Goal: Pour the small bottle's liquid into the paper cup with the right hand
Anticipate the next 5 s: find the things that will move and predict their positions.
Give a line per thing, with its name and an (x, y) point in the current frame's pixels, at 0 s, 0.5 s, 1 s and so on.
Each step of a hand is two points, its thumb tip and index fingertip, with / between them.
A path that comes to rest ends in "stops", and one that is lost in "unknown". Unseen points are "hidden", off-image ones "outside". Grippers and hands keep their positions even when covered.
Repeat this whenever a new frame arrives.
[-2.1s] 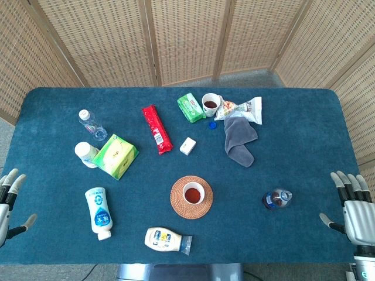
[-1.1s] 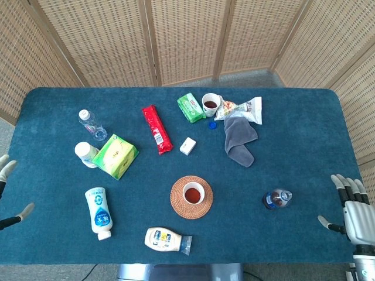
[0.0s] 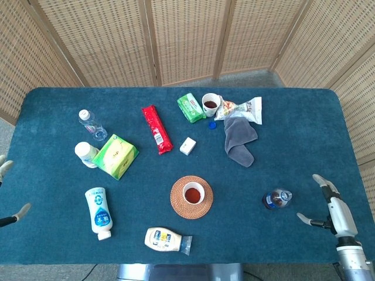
small open bottle of dark liquid: (277, 199) (277, 199) (277, 199) (277, 199) (277, 199) (277, 199) (275, 198) (278, 200) (278, 200) (272, 194) (254, 190)
left robot hand: (30, 205)/(12, 162) (32, 205)/(16, 162) (32, 206)/(17, 163) (35, 207)/(21, 165) (37, 207)/(24, 165) (38, 207)/(25, 164) (38, 206)/(25, 164) (38, 206)/(25, 163) (39, 206)/(26, 163) (38, 205)/(24, 162) (35, 204)/(19, 162)
right robot hand: (298, 214)/(313, 176) (288, 214)/(302, 177) (277, 213)/(291, 176) (271, 212)/(284, 177) (267, 209)/(281, 174) (264, 206)/(278, 171) (261, 205)/(274, 170) (265, 199)/(269, 180) (267, 196)/(269, 183) (258, 193)/(259, 181) (240, 191)/(240, 179)

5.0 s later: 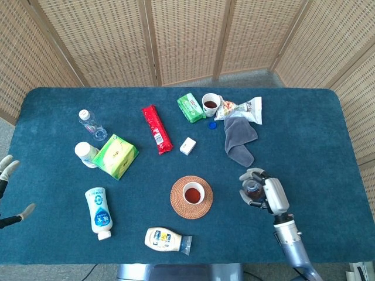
small open bottle of dark liquid: (254, 190) (234, 194) (220, 191) (216, 189) (216, 189) (219, 188) (220, 187) stops
left robot hand: (35, 204)/(19, 162) (35, 204)/(19, 162) (34, 205)/(19, 162) (34, 205)/(19, 162) (36, 206)/(21, 163) (39, 207)/(26, 164) (39, 208)/(28, 164) (39, 208)/(27, 164) (40, 209)/(28, 165) stops
right robot hand: (240, 191)/(240, 179) (221, 197)/(218, 184) (209, 196)/(205, 183) (206, 195)/(202, 180) (205, 195)/(201, 179) (208, 193)/(203, 178) (208, 192)/(203, 179) (207, 192)/(201, 179) (207, 192)/(200, 179) stops

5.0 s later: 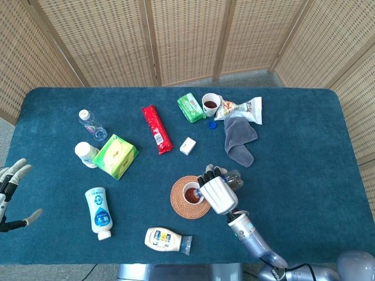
small open bottle of dark liquid: (220, 185) (221, 184) (220, 185) (228, 181) (250, 173) (267, 171) (274, 172) (283, 172) (286, 173) stops
left robot hand: (42, 210)/(31, 166) (42, 210)/(32, 166) (44, 211)/(35, 167) (46, 212)/(38, 168) (48, 212)/(41, 169) (50, 213)/(44, 169) (52, 213)/(46, 170) (54, 213)/(49, 170) (56, 214)/(52, 171) stops
right robot hand: (206, 191)/(198, 180) (207, 191)/(199, 179) (207, 192)/(200, 177) (217, 186)/(212, 170) (235, 173)/(236, 161) (253, 169)/(256, 158) (261, 169)/(264, 159) (272, 166)/(276, 157) (275, 167)/(279, 158) stops

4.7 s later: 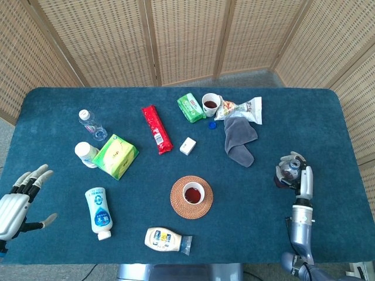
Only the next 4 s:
left robot hand: (57, 214)/(53, 172) (56, 214)/(52, 172) (57, 214)/(53, 172) (57, 214)/(53, 172) (57, 214)/(53, 172) (56, 215)/(52, 172) (53, 216)/(49, 172) (51, 216)/(45, 173) (46, 217)/(37, 175)
right robot hand: (277, 166)/(281, 159) (275, 167)/(279, 159) (275, 168)/(281, 153) (274, 170)/(284, 149) (268, 176)/(289, 146) (270, 178)/(292, 145) (280, 189)/(300, 151) (290, 198)/(308, 157) (301, 203)/(315, 164)

